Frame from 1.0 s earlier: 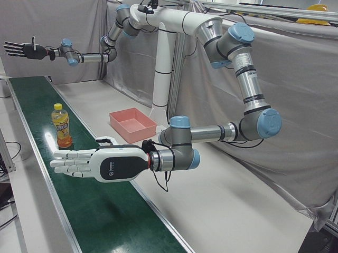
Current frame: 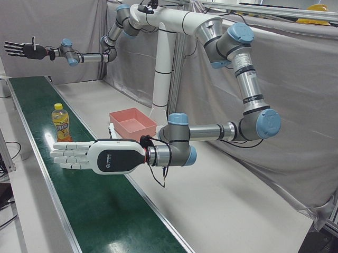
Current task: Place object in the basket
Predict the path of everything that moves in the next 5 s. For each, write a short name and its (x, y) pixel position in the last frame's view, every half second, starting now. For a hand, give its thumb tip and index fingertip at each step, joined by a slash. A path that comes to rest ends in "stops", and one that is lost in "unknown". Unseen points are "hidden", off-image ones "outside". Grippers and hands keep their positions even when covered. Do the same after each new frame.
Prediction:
yellow-capped drink bottle: (62, 126) (62, 126) (62, 126) (62, 126) (62, 126) (62, 126) (62, 126) (61, 126) (60, 124) (68, 115) (76, 105)
right robot hand: (111, 124)/(54, 145) (105, 122)/(51, 140) (98, 121)/(49, 135) (92, 119)/(44, 132) (86, 117)/(38, 131) (85, 116)/(38, 128) (83, 115)/(37, 125) (81, 114)/(36, 124) (79, 113)/(35, 122) (83, 106)/(49, 113) (87, 99)/(63, 103)

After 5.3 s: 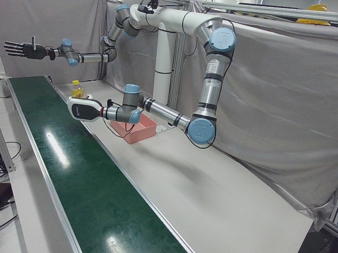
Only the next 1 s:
yellow-capped drink bottle: (80, 100) (98, 101) (116, 103)
right robot hand: (89, 95)/(71, 98) (105, 97)/(90, 99) (122, 98)/(110, 100)

